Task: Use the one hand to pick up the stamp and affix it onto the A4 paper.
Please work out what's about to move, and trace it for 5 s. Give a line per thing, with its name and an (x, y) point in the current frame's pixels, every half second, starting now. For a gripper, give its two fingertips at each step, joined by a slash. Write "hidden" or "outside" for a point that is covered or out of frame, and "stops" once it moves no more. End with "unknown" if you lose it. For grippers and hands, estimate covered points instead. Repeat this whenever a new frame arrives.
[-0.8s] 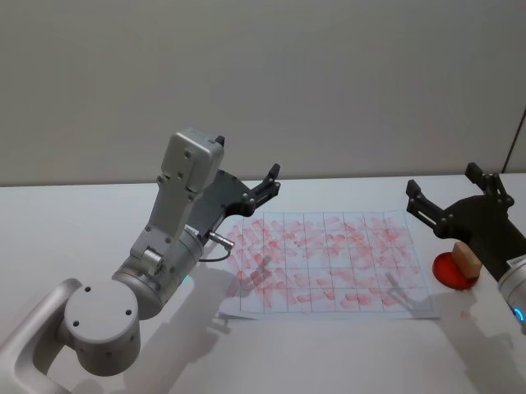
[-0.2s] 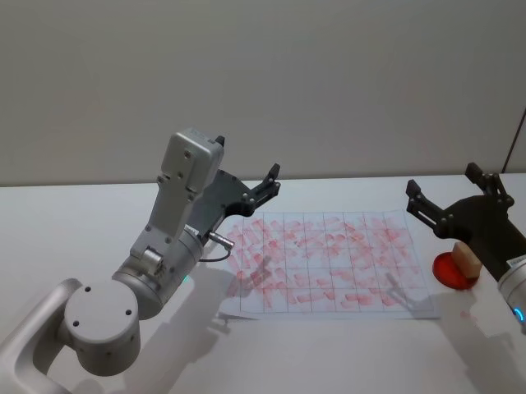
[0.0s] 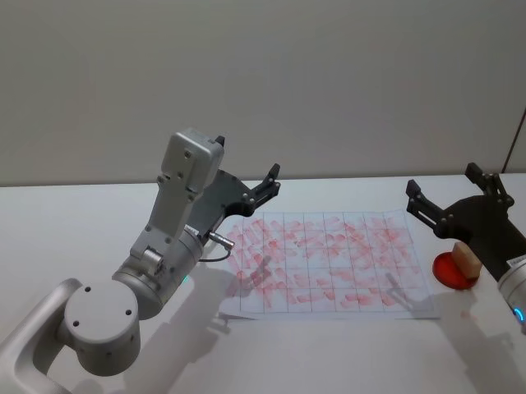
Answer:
wooden block stamp: (467, 259) (467, 259) (467, 259) (467, 259) (467, 259) (467, 259) (467, 259) (467, 259) (467, 259) (467, 259) (458, 245)
robot's right gripper: (410, 188)/(466, 171) (410, 188)/(466, 171) (417, 196)/(474, 179) (460, 239)/(520, 228) (503, 273)/outside (494, 269)/outside (465, 266)/(517, 254) (446, 270)/(494, 257) (444, 270)/(492, 257) (452, 268)/(488, 258) (464, 265)/(479, 262)

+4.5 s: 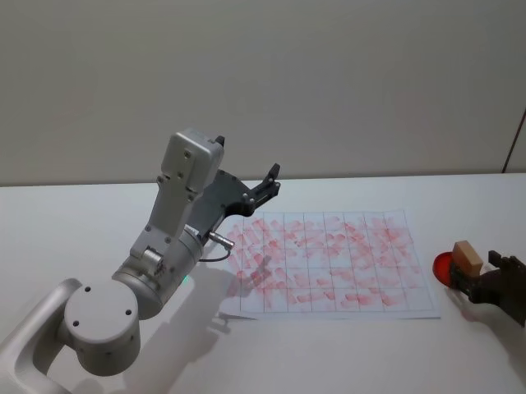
wooden block stamp: (467, 259) (458, 245) (449, 231) (433, 219) (395, 229) (386, 269) (388, 276) (389, 246) (408, 219) (452, 223) (475, 239)
robot's right gripper: (452, 268)/(488, 258) (464, 265)/(479, 262) (462, 256)/(473, 253) (430, 222)/(441, 217) (391, 237)/(401, 231) (386, 283)/(395, 277) (390, 294)/(399, 288) (389, 267)/(398, 261) (402, 221)/(412, 215) (453, 234)/(464, 230) (481, 252)/(493, 249)

